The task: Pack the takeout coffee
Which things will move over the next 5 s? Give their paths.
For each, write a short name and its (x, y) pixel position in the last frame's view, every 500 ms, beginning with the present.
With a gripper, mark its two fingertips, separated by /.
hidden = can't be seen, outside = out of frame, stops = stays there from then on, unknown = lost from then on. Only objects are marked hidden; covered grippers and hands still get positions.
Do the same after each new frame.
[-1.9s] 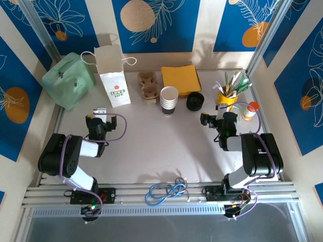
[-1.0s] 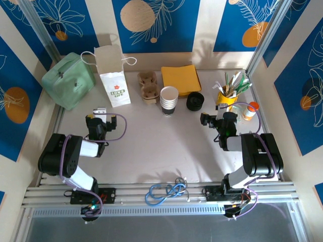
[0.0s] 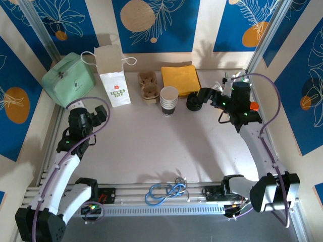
green paper cup: (169, 98) (169, 98) (169, 98) (168, 98) (168, 99) (167, 99) (169, 96) (171, 94) (172, 103) (170, 133) (168, 140)
robot's left gripper: (81, 116)/(99, 108) (100, 117)/(115, 110) (102, 117)/(117, 111) (103, 120)/(117, 114) (103, 120)/(117, 114) (104, 120)/(118, 114) (104, 121)/(118, 114) (105, 121)/(119, 115) (105, 122)/(119, 115) (106, 123)/(119, 116) (109, 123)/(121, 116)
robot's right gripper: (201, 92)/(216, 97) (177, 94)/(190, 97) (175, 97)/(181, 98) (174, 95)/(179, 96) (176, 96)/(178, 96) (177, 96)/(178, 96) (180, 93)/(180, 94) (184, 86)/(185, 86) (186, 98)/(186, 98) (180, 129)/(180, 129) (178, 134)/(178, 134)

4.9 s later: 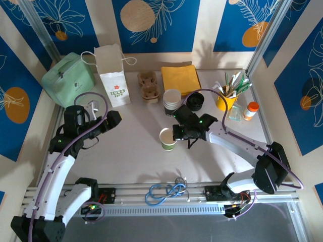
robot's right gripper: (178, 134)/(178, 134) (177, 136)/(177, 136) (174, 137)/(180, 136) (178, 128)/(188, 127) (192, 105)/(202, 107) (195, 96)/(205, 99) (199, 98)/(208, 102) (198, 99)/(207, 103) (200, 100)/(207, 103) (201, 101)/(205, 103) (202, 102)/(204, 103)

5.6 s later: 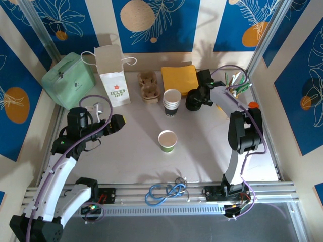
black cup lid: (195, 97) (195, 92) (176, 108) (166, 118) (165, 119) (165, 119) (162, 120) (158, 121) (154, 123) stops
robot's left gripper: (113, 125)/(125, 119) (113, 123)/(124, 118) (131, 120)/(139, 117) (151, 123)/(160, 121) (157, 122)/(162, 120) (159, 121)/(162, 119) (159, 120)/(161, 119) (154, 119)/(155, 118) (147, 125)/(149, 123) stops
robot's right gripper: (203, 100)/(204, 100) (206, 94)/(207, 94) (184, 108)/(184, 108) (173, 116)/(173, 116) (172, 118)/(172, 117) (172, 117)/(173, 117) (169, 115)/(177, 113) (176, 119)/(186, 111) (173, 133)/(178, 121) (166, 133)/(170, 122) (164, 129)/(166, 123)

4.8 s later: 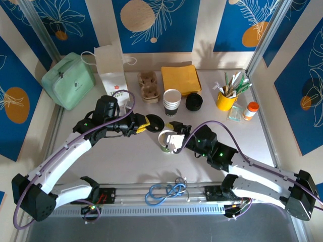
black cup lid: (154, 124) (154, 123) (154, 123) (154, 123) (159, 122) (168, 121) (174, 126) (174, 133) (173, 135) (172, 136) (171, 137)
robot's left gripper: (147, 125)/(149, 123) (148, 125)/(149, 122) (148, 125)/(149, 122) (140, 126)/(146, 117) (127, 122)/(135, 113) (129, 116)/(136, 112) (138, 118)/(146, 118) (140, 117)/(148, 117) stops
robot's right gripper: (164, 134)/(166, 125) (163, 128)/(165, 122) (164, 126)/(164, 125) (164, 127)/(164, 127) (169, 129)/(169, 129) (177, 125)/(177, 125) (181, 132)/(181, 132) (180, 135)/(180, 135) (180, 138)/(180, 138) stops

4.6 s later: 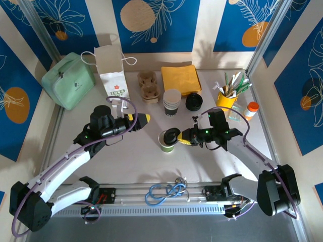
robot's left gripper: (141, 117)/(149, 117) (142, 116)/(149, 116) (142, 117)/(149, 117) (141, 118)/(149, 117) (141, 118)/(149, 117) (141, 118)/(149, 118) (142, 119)/(150, 118) (143, 120)/(151, 119) (143, 120)/(151, 119) (143, 121)/(150, 120) (148, 126)/(157, 126)
robot's right gripper: (179, 138)/(179, 139) (178, 139)/(179, 140) (177, 141)/(179, 142) (176, 142)/(178, 143) (176, 142)/(178, 144) (177, 143)/(180, 145) (179, 138)/(182, 140) (176, 136)/(179, 138) (173, 134)/(177, 136) (174, 132)/(178, 134) (178, 130)/(186, 133)

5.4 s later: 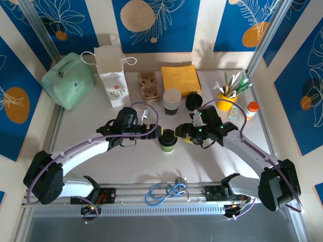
robot's left gripper: (153, 132)/(162, 132) (157, 134)/(165, 134) (158, 135)/(164, 134) (158, 136)/(163, 135) (157, 137)/(163, 137) (158, 137)/(163, 137) (159, 137)/(164, 137) (159, 136)/(163, 136) (160, 136)/(165, 136) (158, 135)/(164, 135) (147, 128)/(157, 128)

